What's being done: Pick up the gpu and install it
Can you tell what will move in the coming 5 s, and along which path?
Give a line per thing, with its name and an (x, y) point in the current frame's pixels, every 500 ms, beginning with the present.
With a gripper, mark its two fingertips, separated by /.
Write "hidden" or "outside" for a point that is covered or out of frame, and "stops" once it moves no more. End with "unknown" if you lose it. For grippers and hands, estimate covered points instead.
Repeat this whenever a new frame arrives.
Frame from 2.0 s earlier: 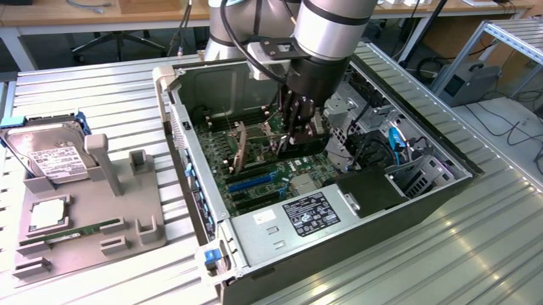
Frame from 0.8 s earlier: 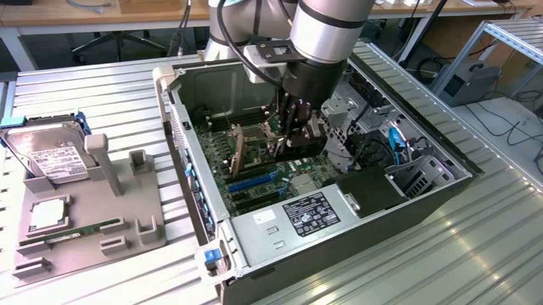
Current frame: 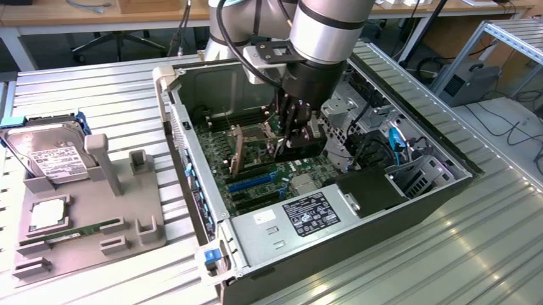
graphics card: (276, 153) (276, 154) (275, 155) (275, 155) (274, 156) (274, 156) (274, 157) (273, 158) (271, 160) (269, 163) (269, 164)
gripper: (283, 142)/(286, 150) (283, 143)/(286, 151) (282, 143)/(286, 151) (282, 144)/(285, 152) (282, 144)/(285, 152) (281, 145)/(285, 153) (281, 145)/(285, 153) (281, 146)/(284, 154) (278, 148)/(282, 156) (276, 151)/(279, 159) (275, 153)/(279, 161)

